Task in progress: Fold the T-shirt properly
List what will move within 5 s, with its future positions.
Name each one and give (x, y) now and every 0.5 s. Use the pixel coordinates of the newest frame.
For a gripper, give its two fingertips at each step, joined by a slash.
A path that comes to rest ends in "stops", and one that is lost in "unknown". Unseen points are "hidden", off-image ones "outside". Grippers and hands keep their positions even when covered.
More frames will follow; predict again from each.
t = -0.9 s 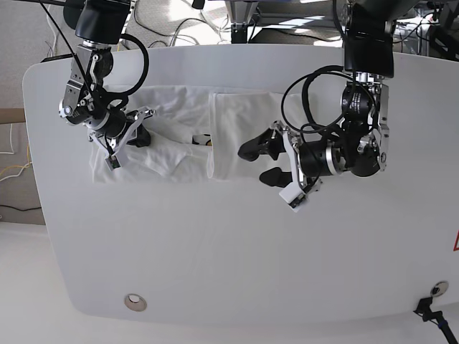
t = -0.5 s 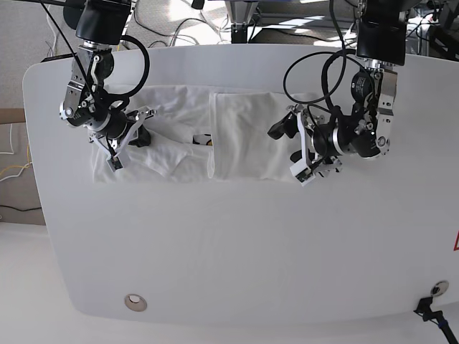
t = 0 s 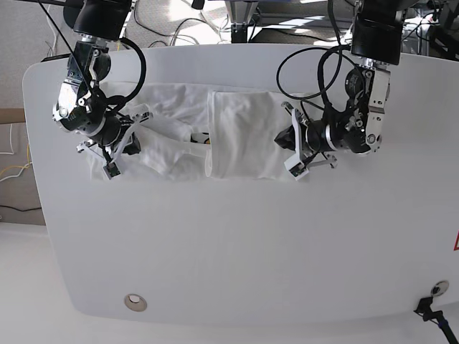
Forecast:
white T-shirt: (200, 133) (203, 132) (204, 132) (214, 134) (231, 135) (248, 137) (256, 138) (260, 138) (268, 135) (268, 136) (262, 143)
robot's left gripper: (277, 145)/(277, 145) (288, 137)/(288, 137) (290, 135)/(290, 135) (290, 135)/(290, 135) (289, 135)/(289, 134) (289, 135)/(289, 135) (286, 135)/(286, 135) (296, 141)/(296, 141) (358, 190)/(358, 190) (265, 123)/(265, 123) (291, 143)/(291, 143)
robot's right gripper: (140, 153)/(139, 153) (98, 159)/(75, 158) (109, 142)/(93, 137) (126, 142)/(124, 142) (145, 153)/(143, 153) (228, 163)/(226, 163) (264, 166)/(263, 167) (289, 162)/(279, 165) (284, 184)/(270, 191) (251, 186)/(250, 186) (216, 152)/(215, 152)

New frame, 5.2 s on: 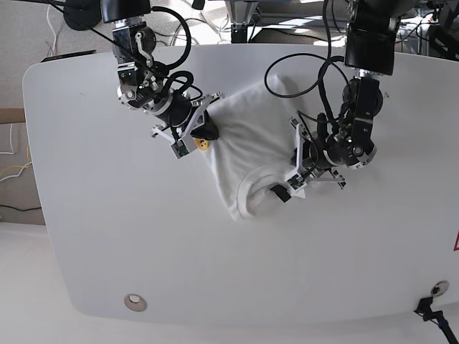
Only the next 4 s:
robot's left gripper: (294, 164)/(294, 163) (296, 164)/(296, 164) (289, 154)/(289, 154) (315, 162)/(315, 162) (349, 129)/(349, 129) (368, 34)/(368, 34) outside (304, 3)/(304, 3) (314, 15)/(314, 15)
robot's right gripper: (214, 140)/(214, 140) (225, 185)/(224, 185) (219, 155)/(218, 155) (202, 174)/(202, 174) (178, 129)/(178, 129) (161, 36)/(161, 36) (170, 0)/(170, 0) (180, 1)/(180, 1) (180, 12)/(180, 12)

